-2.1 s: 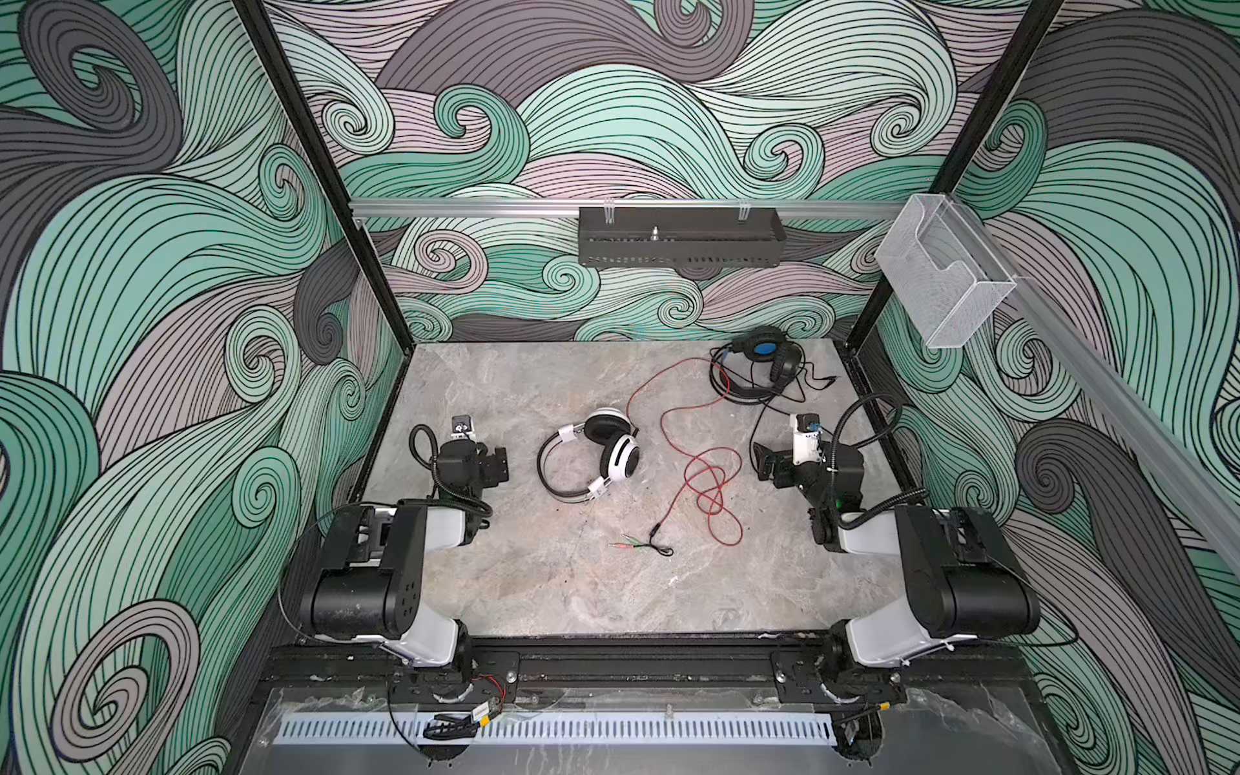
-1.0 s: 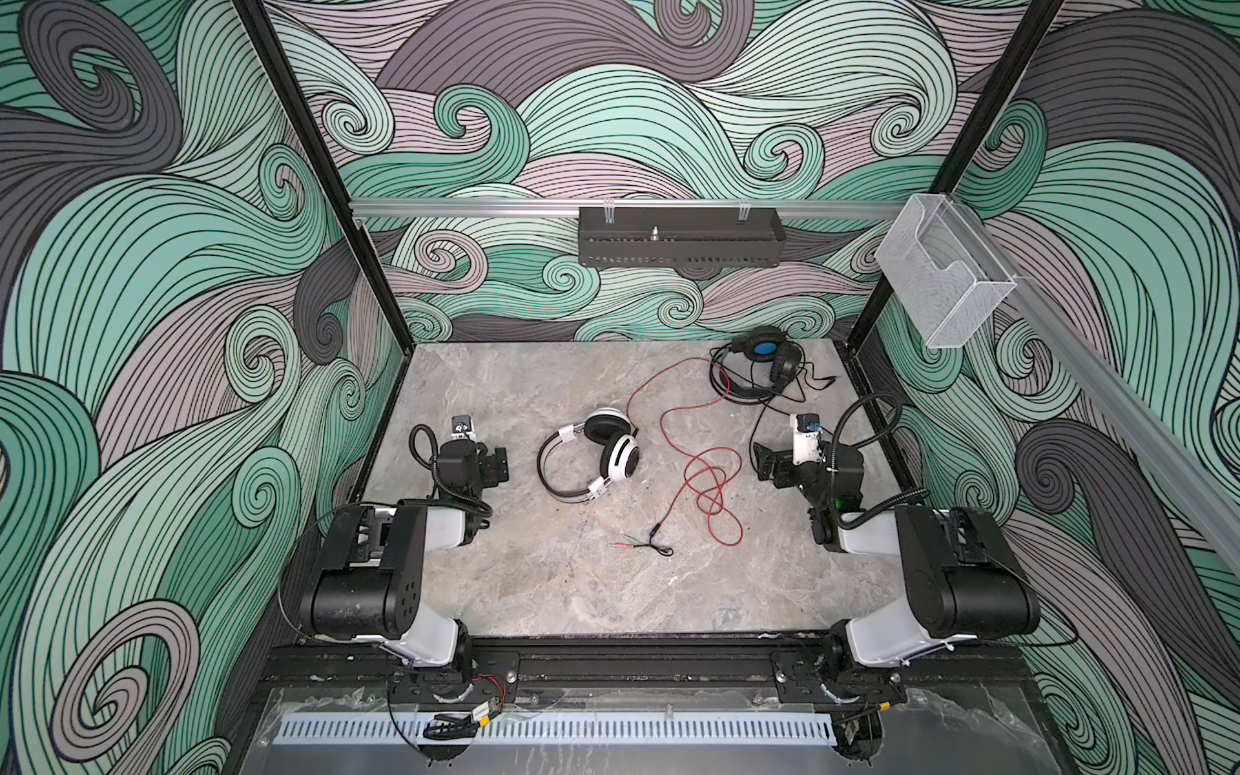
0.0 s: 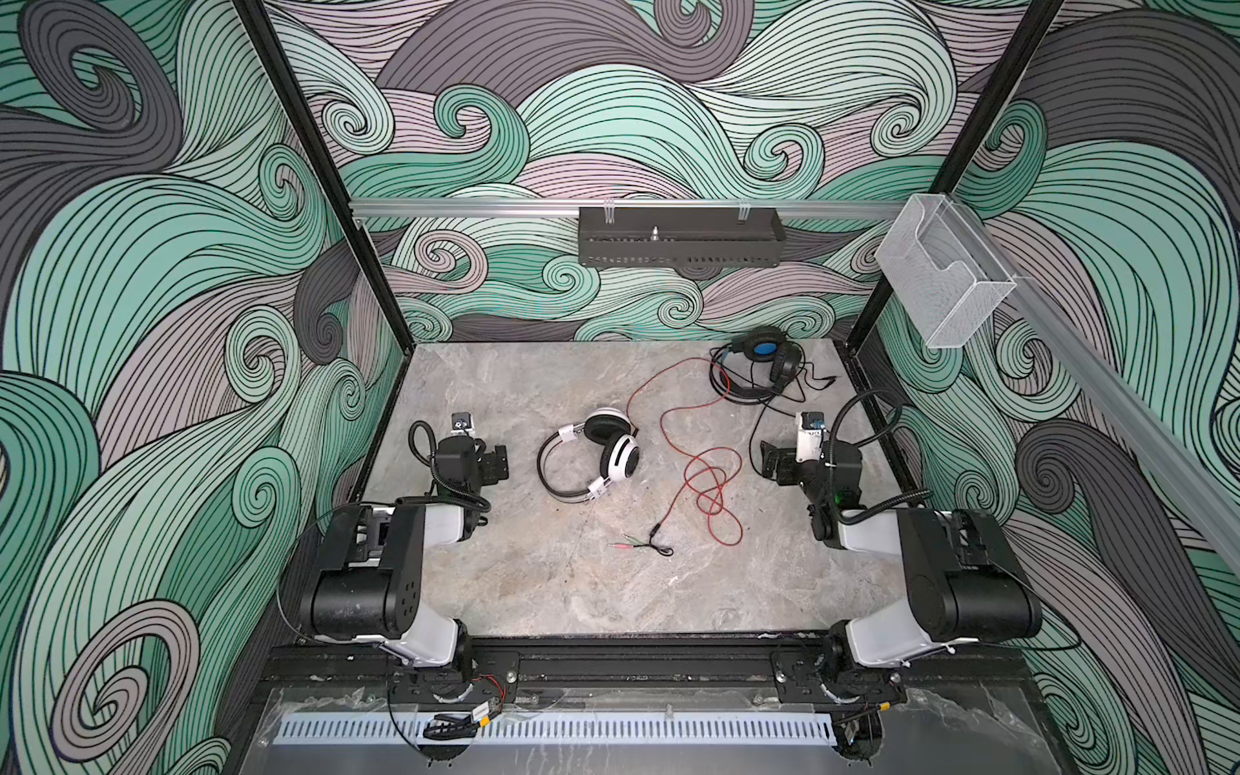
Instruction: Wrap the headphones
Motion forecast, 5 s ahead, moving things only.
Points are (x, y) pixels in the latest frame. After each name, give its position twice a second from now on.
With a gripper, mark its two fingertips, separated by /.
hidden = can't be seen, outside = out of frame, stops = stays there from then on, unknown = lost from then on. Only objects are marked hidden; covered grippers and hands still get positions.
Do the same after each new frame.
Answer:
robot's left gripper: (451, 453)/(497, 448) (438, 434)/(487, 421) (495, 467)/(538, 446) (510, 492)/(551, 467) (530, 491)/(570, 467) (534, 492)/(555, 480) (538, 491)/(549, 485) (535, 472)/(560, 460) (535, 491)/(555, 481) (541, 489)/(550, 485) (542, 475)/(544, 474)
robot's right gripper: (762, 443)/(806, 441) (765, 409)/(814, 408) (726, 413)/(774, 415) (703, 432)/(749, 427) stops

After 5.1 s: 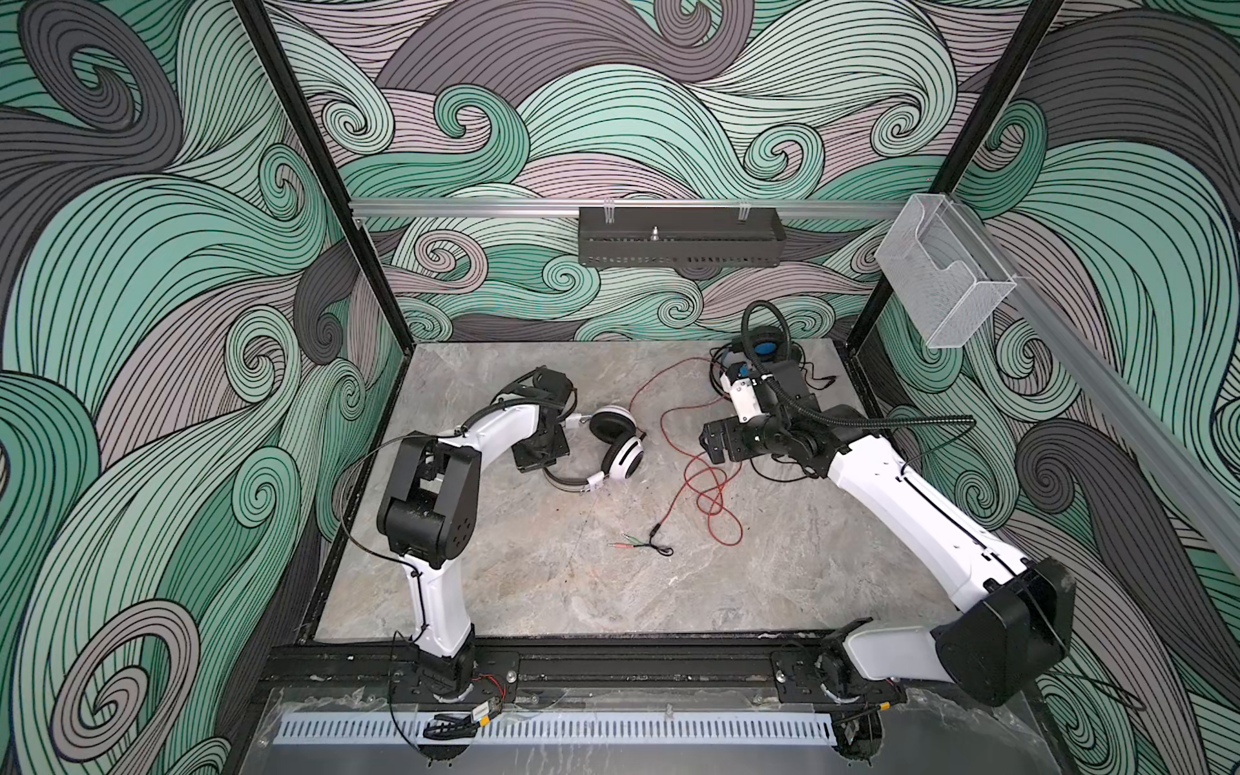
white headphones with red cable: (597, 449) (601, 447) (605, 445) (610, 450) (604, 437) (601, 425) (604, 435) stops
robot's left gripper: (541, 465)/(543, 464) (534, 426)/(536, 426) (534, 404)/(536, 405) (564, 409)/(566, 410) (542, 381)/(544, 382) (546, 377)/(548, 379) (556, 378)/(558, 380) (554, 379)/(556, 381) stops
robot's right gripper: (702, 441)/(747, 429) (689, 439)/(730, 421) (690, 438)/(728, 413) (688, 440)/(722, 411) (693, 453)/(723, 421) (683, 450)/(706, 413) (659, 475)/(678, 433) (651, 484)/(670, 444) (654, 495)/(672, 454) (660, 508)/(677, 466) (658, 496)/(677, 456)

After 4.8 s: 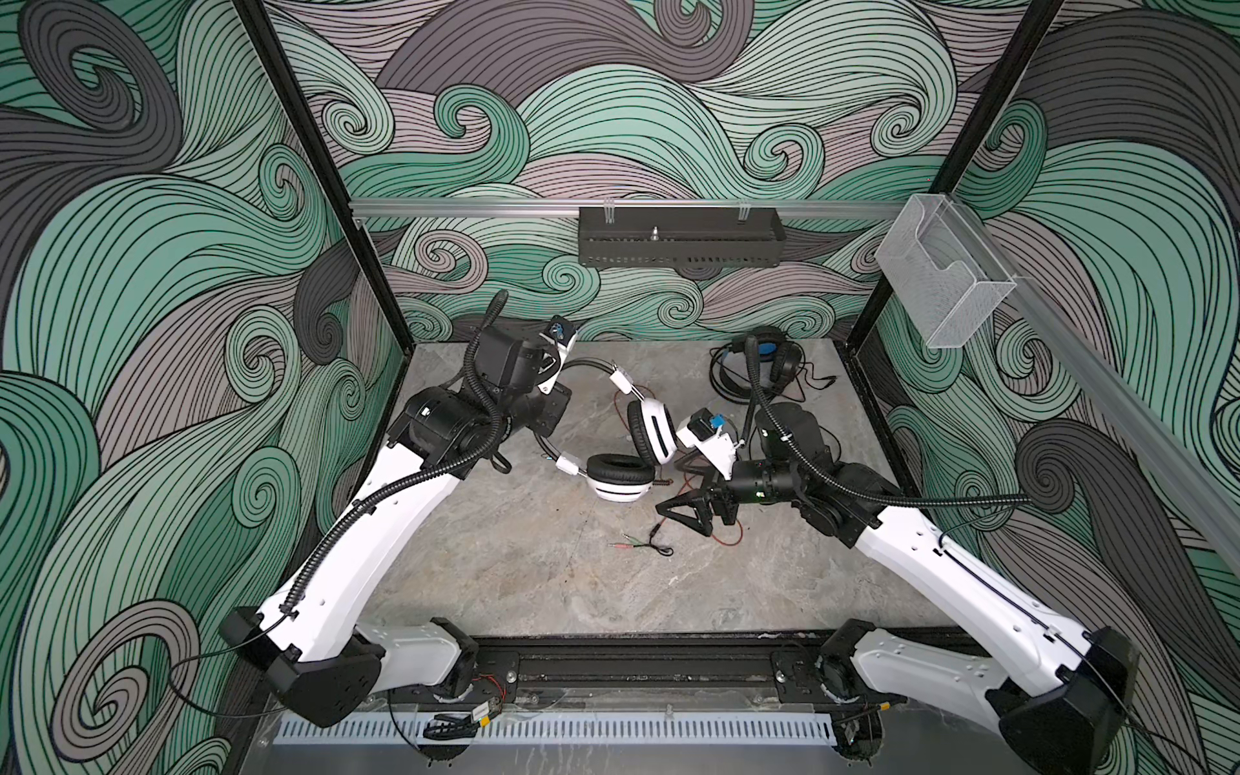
white headphones with red cable: (608, 432) (606, 449) (622, 457) (626, 461) (630, 457) (663, 465) (630, 453) (632, 481) (635, 508) (638, 516) (623, 498)
robot's left gripper: (550, 385)/(552, 386) (550, 396)/(552, 398) (573, 398)/(574, 399) (582, 399)/(583, 401) (573, 383)/(605, 411) (537, 417)/(583, 409) (540, 445)/(578, 412) (545, 476)/(579, 445) (539, 514)/(577, 476) (505, 529)/(540, 491) (496, 512)/(532, 481)
robot's right gripper: (657, 509)/(675, 468) (665, 438)/(689, 402) (626, 424)/(649, 405) (627, 419)/(637, 411) (631, 422)/(643, 413) (657, 451)/(671, 426) (617, 463)/(619, 439) (609, 482)/(607, 460) (608, 482)/(607, 480) (620, 484)/(620, 479) (613, 482)/(622, 450)

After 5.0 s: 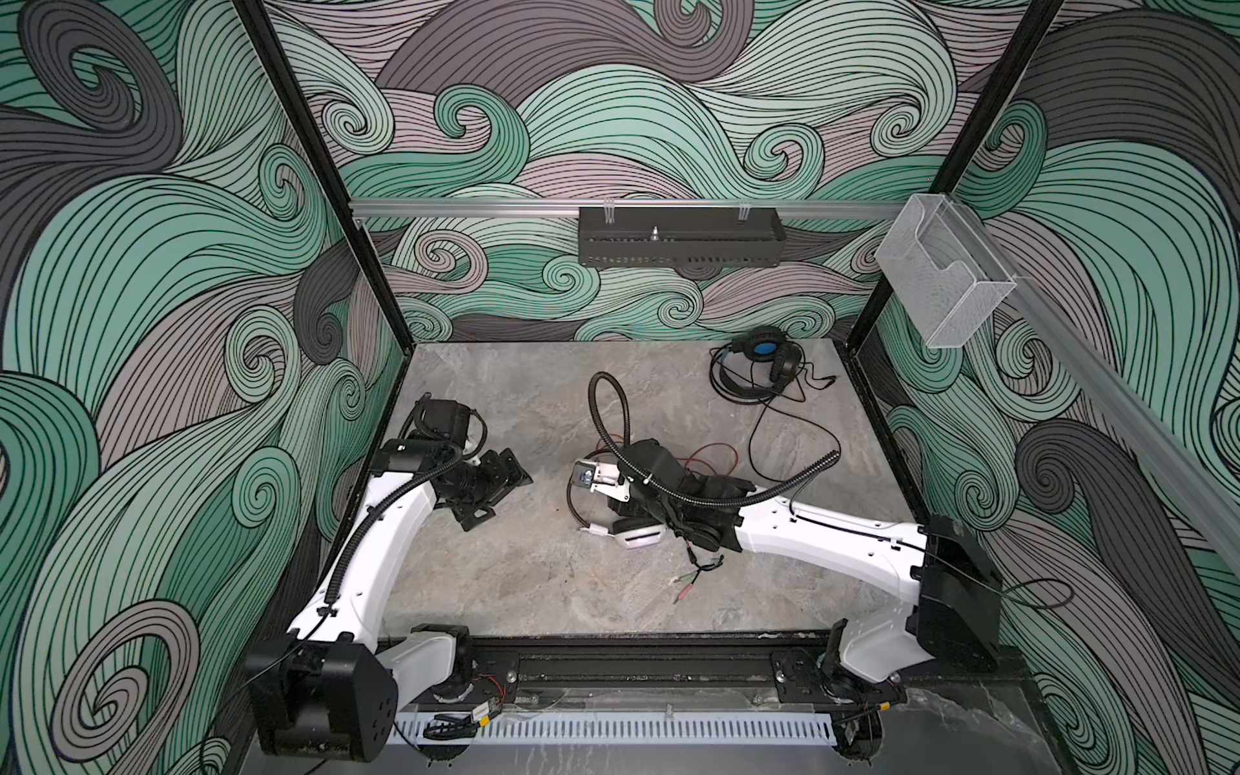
white headphones with red cable: (624, 498) (618, 492) (619, 490) (621, 480) (631, 455) (643, 460) (648, 474) (651, 487) stops
robot's left gripper: (496, 512)/(532, 481) (511, 483)/(549, 465) (544, 473)/(578, 470) (566, 471)/(572, 472) (573, 428)/(574, 428) (595, 415)/(597, 416) (597, 424)/(599, 425) (607, 433)/(609, 435) (608, 434)/(610, 436) (537, 470)/(586, 474) (494, 508)/(534, 490)
robot's right gripper: (612, 481)/(620, 450) (647, 442)/(672, 412) (682, 438)/(717, 417) (690, 431)/(725, 417) (685, 420)/(719, 409) (657, 429)/(686, 413) (648, 441)/(663, 433) (643, 449)/(661, 438) (646, 447)/(655, 442) (654, 436)/(672, 419) (622, 477)/(635, 456)

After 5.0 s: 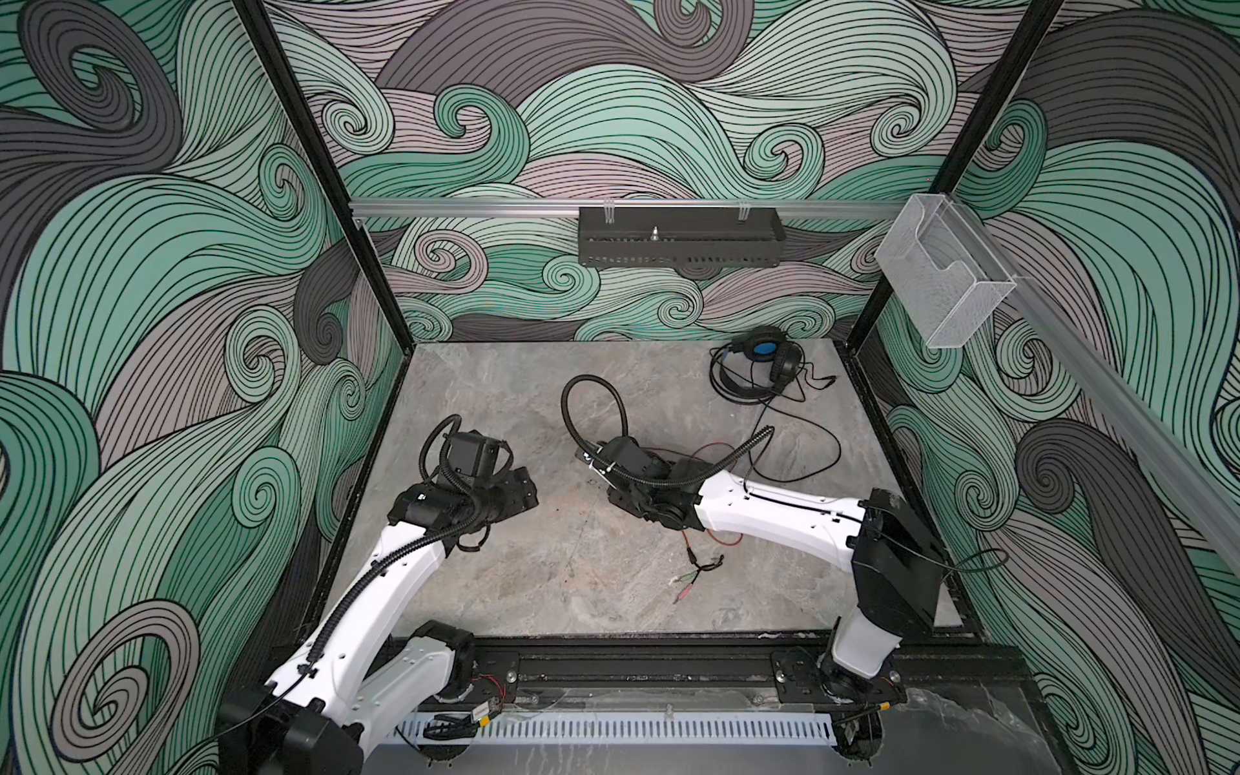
white headphones with red cable: (653, 492) (637, 509) (624, 513) (624, 513) (624, 513) (632, 494) (606, 455) (595, 481) (584, 506) stops
robot's left gripper: (494, 507)/(534, 489) (496, 498)/(536, 481) (531, 508)/(569, 497) (555, 502)/(585, 497) (563, 504)/(586, 501) (574, 500)/(576, 500) (550, 439)/(552, 440) (522, 401)/(524, 401) (524, 505)/(525, 504) (531, 531)/(533, 530) (535, 532)/(537, 531)
robot's right gripper: (622, 480)/(635, 459) (604, 539)/(625, 501) (621, 482)/(657, 447) (684, 477)/(727, 449) (687, 477)/(730, 452) (694, 471)/(738, 448) (702, 472)/(741, 438) (700, 464)/(729, 438) (684, 484)/(702, 474) (654, 511)/(668, 503) (644, 505)/(658, 497)

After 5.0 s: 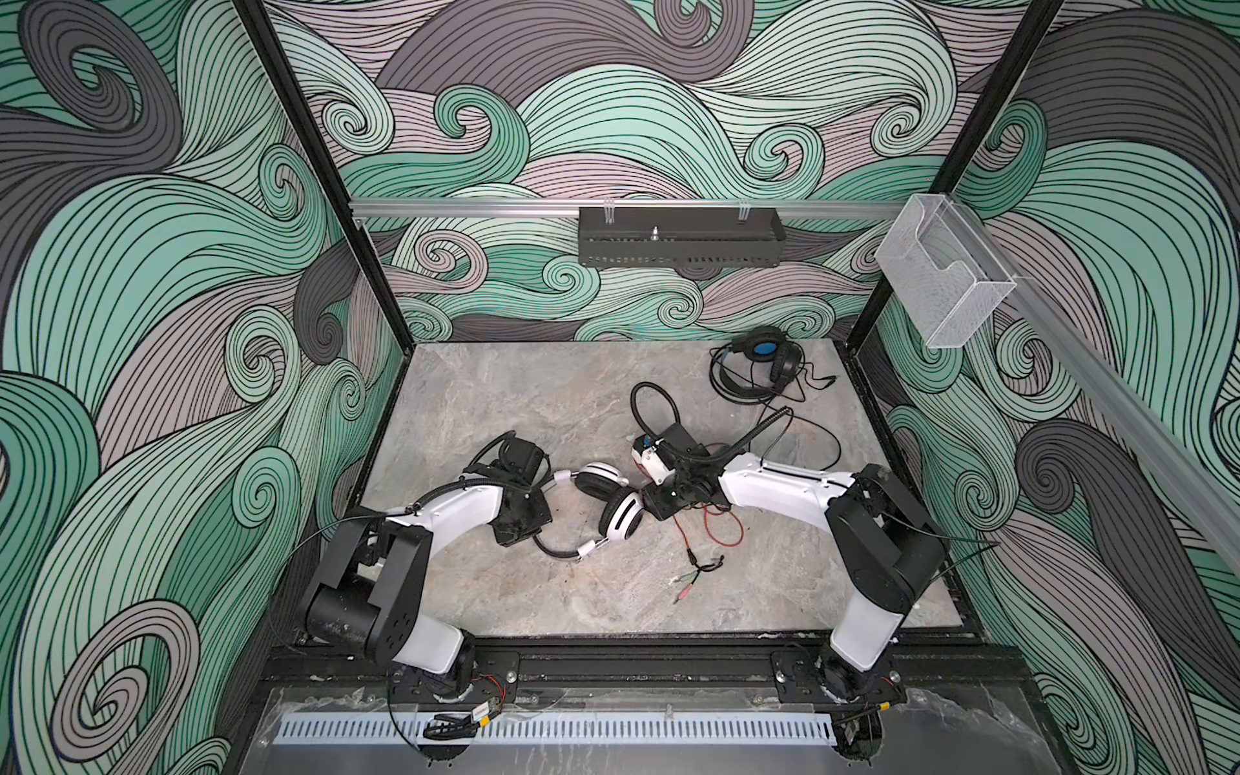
white headphones with red cable: (589, 510) (587, 505) (589, 500) (591, 499) (591, 499) (593, 501) (593, 502) (593, 502) (598, 481) (606, 453) (613, 428)
robot's left gripper: (535, 532)/(537, 531) (539, 530)/(541, 529) (539, 527)/(541, 526) (539, 524)/(540, 523) (540, 523)/(541, 522) (541, 521)/(543, 521) (544, 520)/(546, 519) (541, 518)/(543, 518) (544, 476)/(546, 475) (547, 439)/(550, 439) (553, 412)/(555, 412)
robot's right gripper: (643, 507)/(658, 498) (635, 529)/(647, 518) (640, 522)/(656, 508) (646, 481)/(664, 472) (638, 483)/(655, 475) (640, 491)/(658, 483) (639, 497)/(657, 490) (642, 501)/(664, 492) (654, 511)/(680, 486) (669, 518)/(695, 485) (665, 476)/(684, 453)

